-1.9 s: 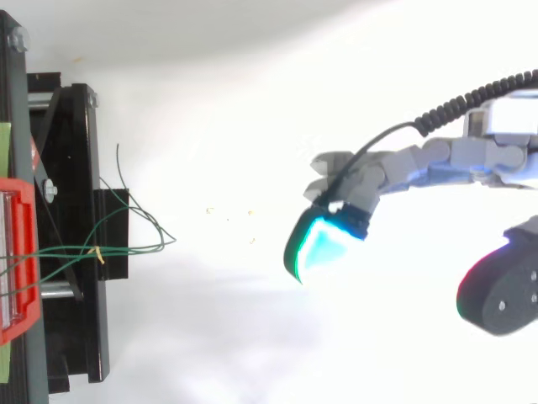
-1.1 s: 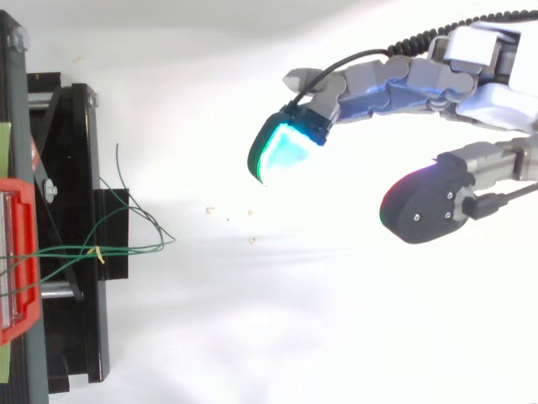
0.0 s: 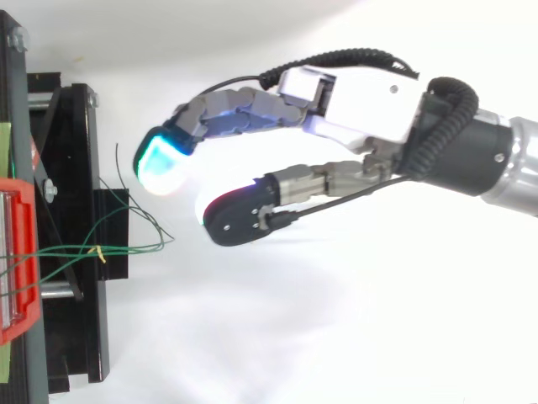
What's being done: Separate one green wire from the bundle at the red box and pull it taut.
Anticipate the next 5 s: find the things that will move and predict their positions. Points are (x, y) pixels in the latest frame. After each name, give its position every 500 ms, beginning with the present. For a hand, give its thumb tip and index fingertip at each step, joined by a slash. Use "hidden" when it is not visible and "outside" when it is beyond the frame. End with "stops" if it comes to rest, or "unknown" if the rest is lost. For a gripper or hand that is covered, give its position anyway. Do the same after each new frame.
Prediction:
green wire: (108, 236) (108, 236) (108, 236) (108, 236) (108, 237) (109, 247) (113, 243) (116, 239) (123, 231) (130, 221) (132, 212)
green wire: (101, 235) (101, 235) (101, 235) (101, 235) (102, 237) (103, 248) (107, 243) (110, 237) (117, 229) (125, 217) (129, 208)
green wire with yellow tie: (90, 245) (90, 245) (90, 245) (90, 245) (92, 247) (94, 258) (98, 256) (101, 254) (111, 249) (124, 241) (126, 241)
five-fingered robot hand: (201, 227)/(155, 194) (144, 284)/(114, 249) (107, 307)/(90, 275) (99, 290)/(89, 264) (100, 293)/(96, 270) (91, 318)/(83, 295) (89, 312)/(87, 296) (87, 306)/(91, 298) (95, 303)/(97, 292) (107, 299)/(106, 279) (106, 272)/(116, 269)

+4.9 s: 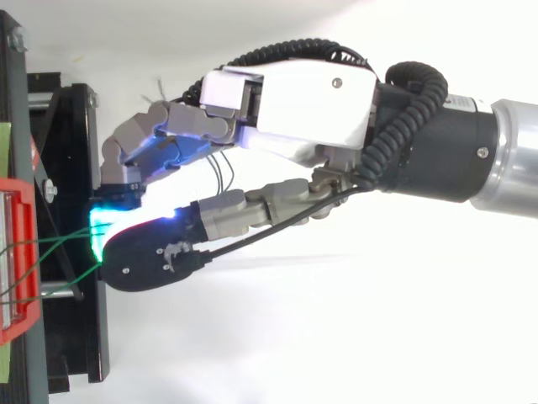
green wire: (131, 210) (134, 221) (139, 204) (143, 192) (146, 182) (145, 176) (147, 175) (146, 174) (145, 177) (147, 189) (148, 201)
green wire: (129, 205) (131, 217) (132, 201) (136, 191) (137, 184) (132, 181) (136, 174) (136, 173) (129, 171) (127, 172) (124, 174)
green wire with yellow tie: (124, 237) (134, 254) (134, 243) (137, 236) (139, 230) (138, 222) (140, 219) (137, 209) (130, 193) stops
five-fingered robot hand: (100, 264)/(115, 268) (129, 301)/(117, 274) (109, 254)/(127, 257) (116, 240)/(135, 241) (121, 218)/(141, 226) (113, 181)/(143, 213) (134, 211)/(150, 209) (141, 207)/(156, 208) (128, 161)/(162, 200) (127, 154)/(163, 197) (126, 148)/(164, 195)

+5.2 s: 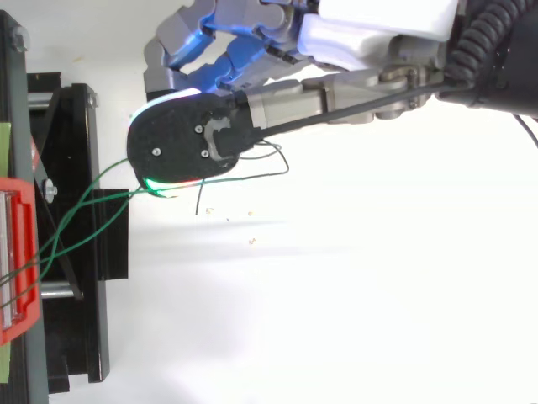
green wire: (149, 206) (145, 228) (136, 256) (131, 268) (130, 268) (129, 270) (129, 271) (126, 272) stops
green wire: (123, 174) (124, 177) (123, 180) (122, 183) (122, 188) (119, 190) (119, 201) (117, 202) stops
green wire with yellow tie: (131, 196) (132, 194) (130, 198) (129, 199) (129, 204) (125, 210) (125, 220) (123, 223) (121, 226) stops
five-fingered robot hand: (126, 145)/(164, 194) (139, 159)/(170, 190) (143, 172)/(171, 193) (144, 179)/(171, 196) (145, 189)/(171, 202) (139, 187)/(164, 210) (143, 202)/(166, 226) (144, 204)/(162, 229) (144, 206)/(158, 232) stops

